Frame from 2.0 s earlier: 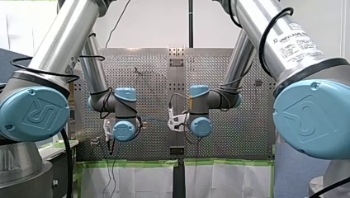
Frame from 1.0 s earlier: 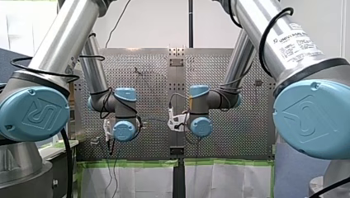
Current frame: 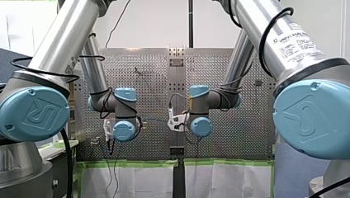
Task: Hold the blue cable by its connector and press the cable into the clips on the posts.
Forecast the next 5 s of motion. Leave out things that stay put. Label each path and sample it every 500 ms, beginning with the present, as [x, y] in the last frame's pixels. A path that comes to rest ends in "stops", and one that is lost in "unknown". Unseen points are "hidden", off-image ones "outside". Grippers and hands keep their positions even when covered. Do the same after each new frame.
robot's left gripper: [138, 121] [138, 121] [138, 121] [138, 121] [138, 121] [138, 121] [137, 120] [137, 121] [132, 131] [134, 129] [135, 115]
robot's right gripper: [186, 117] [186, 117] [186, 117] [186, 117] [186, 117] [186, 117] [186, 117] [186, 117] [190, 128] [192, 131] [185, 111]

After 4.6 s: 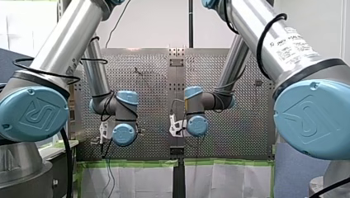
blue cable: [114, 156] [115, 149] [116, 142] [115, 138] [113, 135] [112, 133] stops
robot's left gripper: [134, 127] [134, 111] [135, 95] [133, 86] [131, 85] [131, 78] [129, 75] [130, 72] stops
robot's right gripper: [191, 128] [184, 106] [180, 99] [175, 91] [168, 82] [167, 79] [167, 79] [167, 73] [166, 71] stops

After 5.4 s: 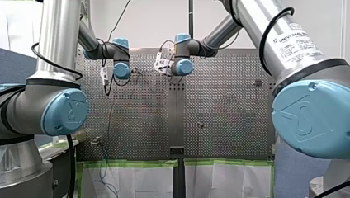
blue cable: [111, 132] [113, 134] [112, 132] [112, 131] [113, 132] [113, 132] [115, 133] [119, 134] stops
robot's left gripper: [127, 73] [125, 71] [128, 71] [125, 73] [125, 73] [121, 76] [123, 76] [125, 75] [130, 69] [134, 68] [135, 67]
robot's right gripper: [166, 71] [167, 70] [170, 70] [173, 72] stops

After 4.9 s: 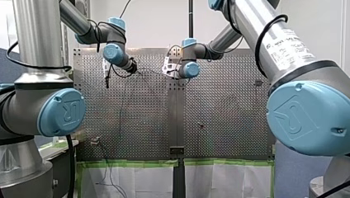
robot's left gripper: [135, 67] [132, 67] [132, 68] [131, 67] [139, 62] [148, 63] [145, 66] [145, 66] [145, 65] stops

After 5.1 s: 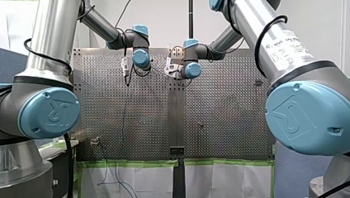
blue cable: [122, 135] [122, 135] [119, 133] [118, 127] [118, 121] [119, 116] [120, 113] [121, 111] [122, 110] [123, 109] [124, 108]
robot's left gripper: [148, 65] [149, 65] [156, 82] [160, 95] [164, 98] [171, 110] [177, 121] [180, 124] [189, 121] [187, 126] [193, 130]
robot's right gripper: [176, 75] [177, 77] [182, 86] [191, 97] [197, 106] [204, 115] [212, 123] [217, 127] [219, 125] [220, 130] [222, 130]

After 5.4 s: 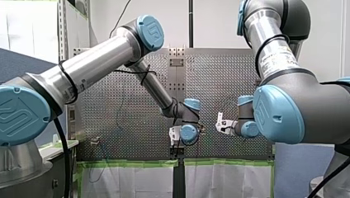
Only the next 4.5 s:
robot's left gripper: [196, 131] [198, 129] [198, 129] [197, 128] [196, 128] [194, 126] [192, 122] [191, 122] [191, 126] [190, 129]
robot's right gripper: [226, 128] [229, 124] [230, 126] [229, 126] [229, 125] [229, 124] [229, 122] stops

